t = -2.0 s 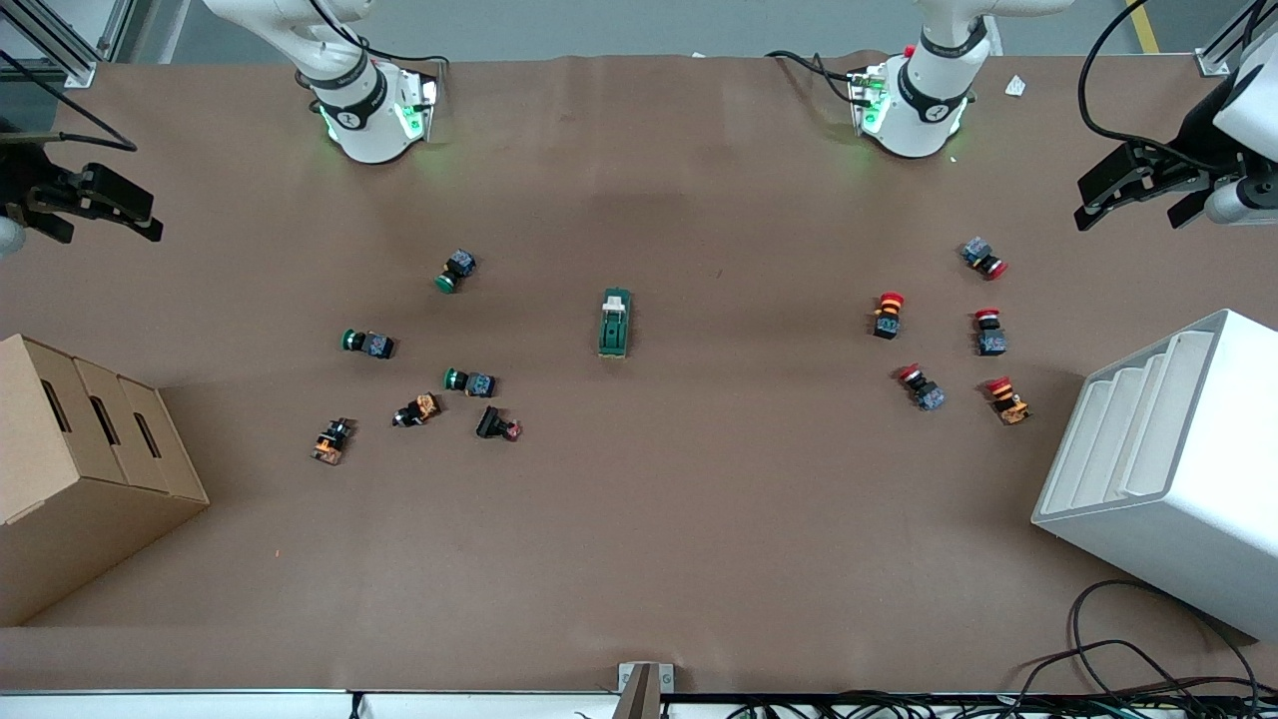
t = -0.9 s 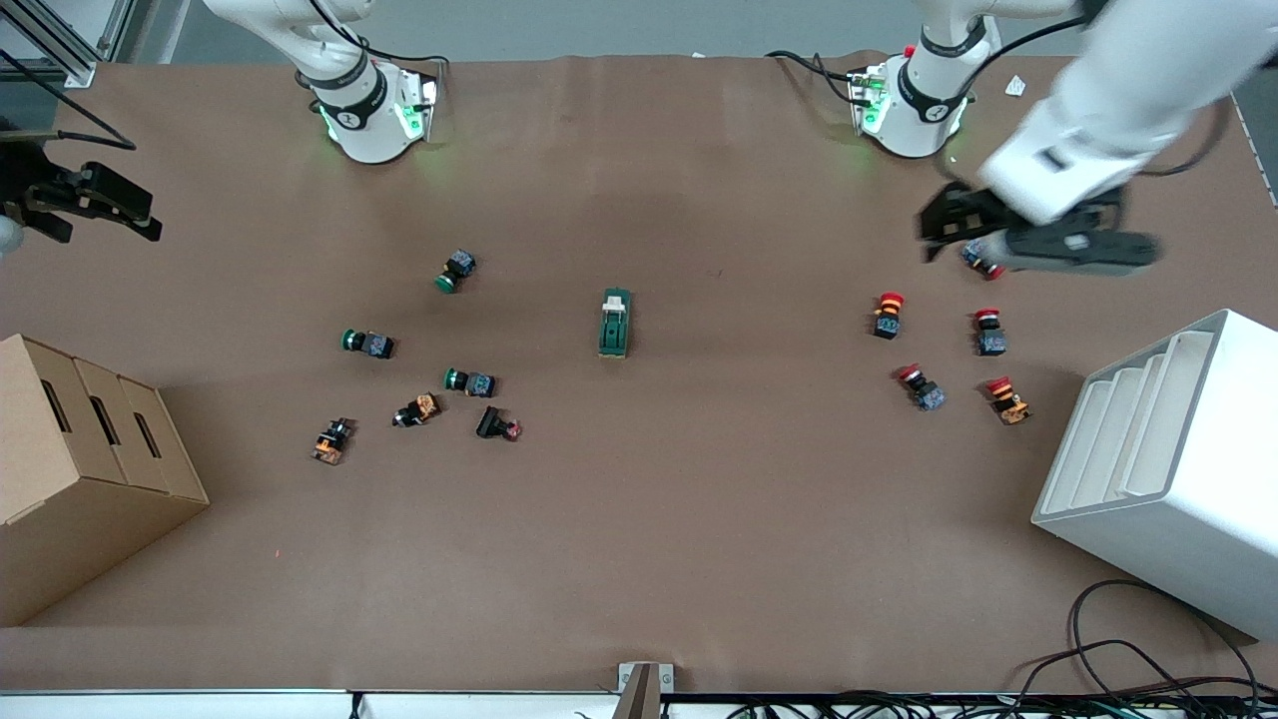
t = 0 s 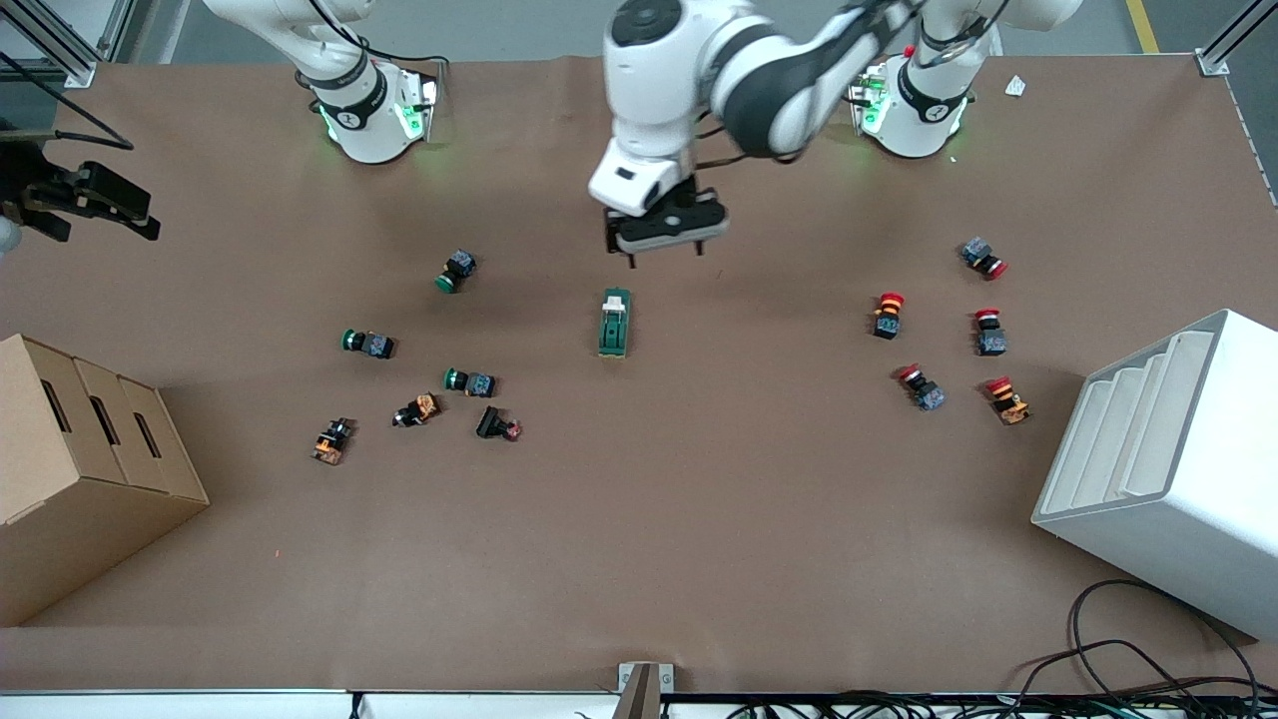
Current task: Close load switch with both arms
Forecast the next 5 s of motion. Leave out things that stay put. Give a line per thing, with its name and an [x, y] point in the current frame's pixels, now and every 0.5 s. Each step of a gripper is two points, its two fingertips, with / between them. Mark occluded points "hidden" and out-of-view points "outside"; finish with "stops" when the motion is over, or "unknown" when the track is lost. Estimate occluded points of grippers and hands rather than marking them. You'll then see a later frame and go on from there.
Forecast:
robot's left gripper: [633, 264]/[694, 251] [589, 265]/[640, 251] [595, 270]/[644, 264] [595, 285]/[643, 285] stops
robot's right gripper: [71, 235]/[154, 233] [97, 269]/[174, 268] [167, 294]/[233, 304] [307, 304]/[363, 328] [442, 315]/[491, 346] [512, 321]/[554, 350] [568, 302]/[608, 329] [597, 296]/[634, 322] [605, 299]/[640, 328] stops

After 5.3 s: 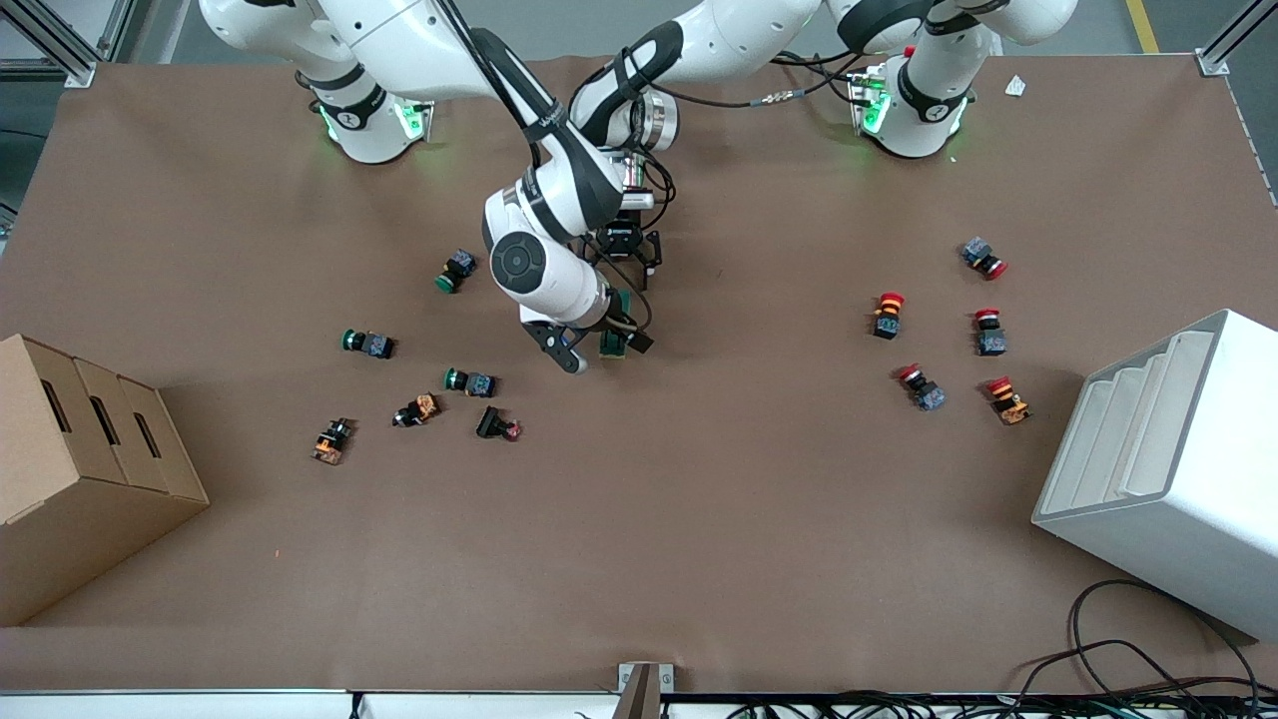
robot's left gripper: [596, 291]/[643, 291] [596, 291]/[643, 291] [597, 295]/[645, 295] [598, 296]/[645, 296] [600, 299]/[648, 297] [598, 297]/[646, 294] [587, 289]/[637, 279] [607, 301]/[664, 281] [731, 348]/[802, 325] [866, 353]/[949, 336] [1023, 294]/[1113, 294]
robot's right gripper: [611, 307]/[646, 339] [619, 317]/[654, 349] [607, 330]/[643, 362] [609, 345]/[645, 376] [612, 363]/[647, 393] [567, 389]/[606, 417] [433, 412]/[484, 426] [273, 388]/[336, 388] [174, 349]/[244, 347] [145, 315]/[219, 314] [101, 299]/[178, 300]

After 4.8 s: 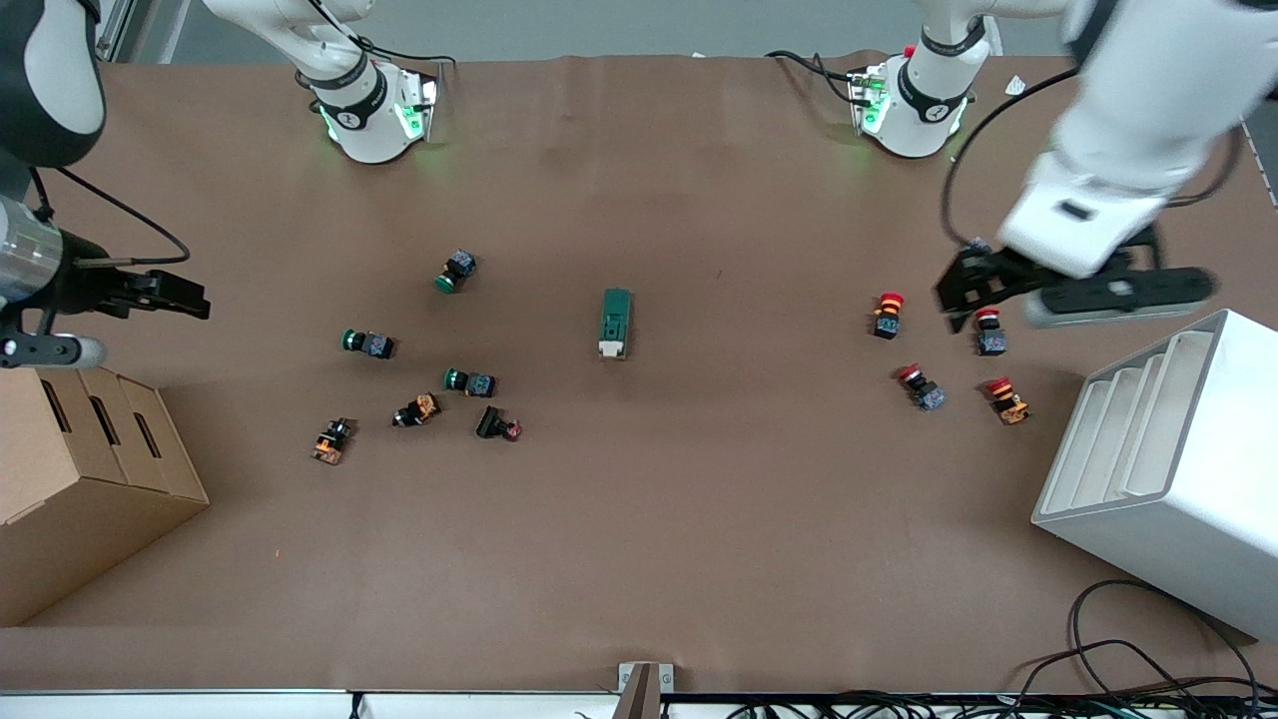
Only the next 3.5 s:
robot's left gripper: [961, 325]/[1049, 317] [1048, 254]/[1137, 261] [1027, 213]/[1113, 221] [1031, 220]/[1118, 227] [1031, 222]/[1117, 230] [1032, 222]/[1118, 230] [1040, 224]/[1122, 232] [1051, 233]/[1135, 239]
robot's right gripper: [128, 310]/[203, 311] [93, 300]/[169, 302] [102, 312]/[177, 314] [103, 308]/[179, 310] [100, 283]/[177, 284] [100, 278]/[178, 278] [91, 261]/[171, 261] [82, 211]/[162, 211]

